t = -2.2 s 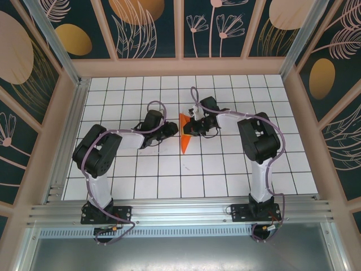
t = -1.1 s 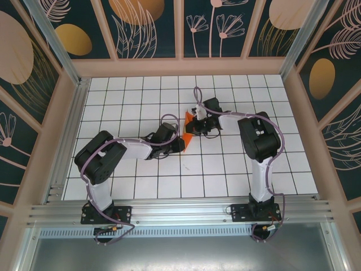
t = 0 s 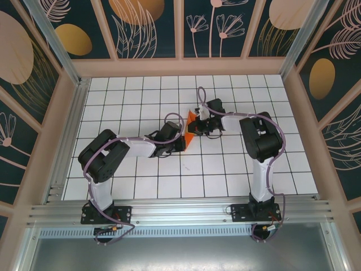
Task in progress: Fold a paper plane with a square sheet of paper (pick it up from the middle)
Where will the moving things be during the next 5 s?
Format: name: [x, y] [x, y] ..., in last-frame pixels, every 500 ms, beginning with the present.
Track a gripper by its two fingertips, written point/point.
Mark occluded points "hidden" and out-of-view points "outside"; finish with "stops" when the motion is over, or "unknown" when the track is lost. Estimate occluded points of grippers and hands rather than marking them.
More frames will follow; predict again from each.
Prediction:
orange folded paper: [191, 129] [193, 130] [195, 131] [197, 132] [198, 133] [197, 132] [195, 131] [197, 133] [199, 135] [198, 132] [196, 130]
robot's right gripper: [187, 131]/[187, 131] [189, 131]/[189, 131] [191, 133]/[191, 133] [193, 132]/[193, 132] [196, 136]/[196, 136] [193, 133]/[194, 133] [191, 133]/[192, 133] [191, 134]/[191, 134] [194, 137]/[194, 137] [191, 130]/[191, 130] [191, 131]/[191, 131]

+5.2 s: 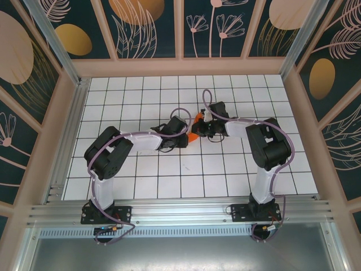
orange folded paper: [196, 129] [196, 129] [197, 129] [198, 129] [196, 129] [194, 128] [192, 126] [193, 126] [192, 126] [190, 127] [188, 128]
robot's left gripper: [182, 141]/[185, 141] [181, 141]/[184, 141] [181, 141]/[185, 141] [178, 144]/[186, 145] [174, 141]/[184, 142] [174, 130]/[183, 129] [181, 129]/[189, 127] [185, 129]/[189, 128] [185, 129]/[185, 129] [178, 132]/[178, 132] [179, 133]/[179, 133]
robot's right gripper: [191, 131]/[191, 131] [192, 133]/[192, 133] [194, 137]/[194, 137] [193, 135]/[194, 135] [191, 123]/[199, 128] [196, 122]/[200, 125] [196, 129]/[198, 131] [197, 132]/[200, 134] [197, 132]/[200, 134] [197, 126]/[199, 128] [197, 128]/[198, 128]

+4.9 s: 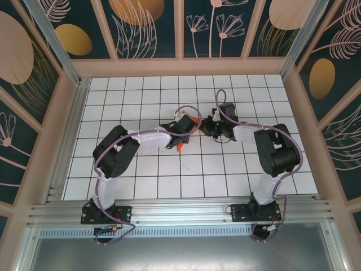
robot's left gripper: [179, 133]/[179, 133] [179, 132]/[179, 132] [174, 135]/[179, 135] [172, 128]/[181, 126] [168, 127]/[177, 123] [161, 126]/[172, 120] [167, 127]/[176, 121] [175, 130]/[179, 127] [180, 130]/[180, 130] [173, 127]/[173, 127] [178, 125]/[178, 125]
robot's right gripper: [197, 127]/[198, 128] [202, 136]/[202, 137] [197, 138]/[199, 139] [198, 140]/[200, 141] [196, 136]/[199, 138] [184, 124]/[186, 125] [187, 128]/[189, 129] [189, 131]/[190, 131] [190, 130]/[191, 130] [189, 127]/[190, 128] [192, 138]/[193, 139]

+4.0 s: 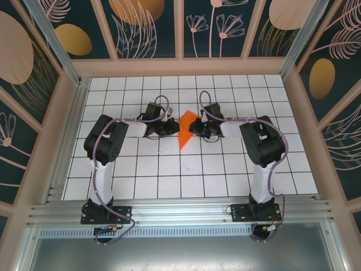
robot's left gripper: [181, 130]/[181, 130] [173, 127]/[173, 127] [177, 125]/[178, 125] [183, 125]/[183, 125] [179, 132]/[179, 132] [183, 129]/[183, 129] [188, 127]/[191, 127] [182, 136]/[188, 137] [183, 137]/[184, 137] [180, 138]/[181, 138] [180, 138]/[180, 138]
robot's right gripper: [190, 130]/[191, 131] [189, 127]/[190, 128] [192, 138]/[192, 139] [205, 136]/[206, 137] [200, 123]/[200, 124] [195, 122]/[195, 123] [195, 124]/[195, 124] [195, 124]/[195, 124] [195, 124]/[195, 124] [195, 124]/[195, 124] [196, 121]/[197, 122]

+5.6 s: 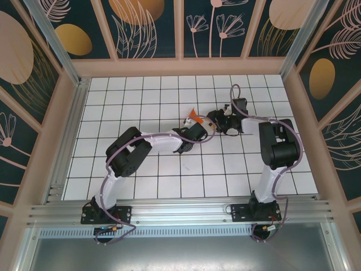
robot's left gripper: [178, 135]/[179, 136] [178, 134]/[179, 134] [179, 134]/[179, 134] [180, 133]/[180, 133] [177, 131]/[183, 134] [178, 126]/[187, 129] [183, 132]/[186, 132] [183, 132]/[187, 132] [186, 127]/[187, 126] [187, 131]/[188, 131] [187, 133]/[188, 132]
robot's right gripper: [206, 119]/[209, 124] [209, 117]/[213, 123] [201, 109]/[206, 116] [191, 115]/[195, 121] [196, 121]/[196, 121] stops

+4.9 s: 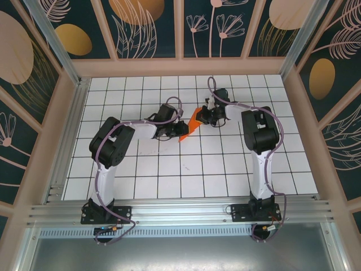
robot's left gripper: [187, 132]/[188, 131] [185, 137]/[186, 136] [185, 142]/[187, 142] [182, 131]/[184, 131] [184, 133]/[186, 132] [185, 135]/[186, 135] [185, 135]/[185, 135] [185, 134]/[185, 134] [185, 134]/[185, 134] [184, 135]/[184, 135] [176, 128]/[184, 129]
robot's right gripper: [196, 120]/[196, 120] [195, 121]/[195, 121] [195, 121]/[195, 121] [195, 120]/[195, 120] [195, 120]/[195, 120] [195, 117]/[198, 119] [189, 117]/[190, 117] [186, 123]/[186, 123] [187, 114]/[187, 114] [202, 95]/[202, 96] [205, 97]/[212, 102]

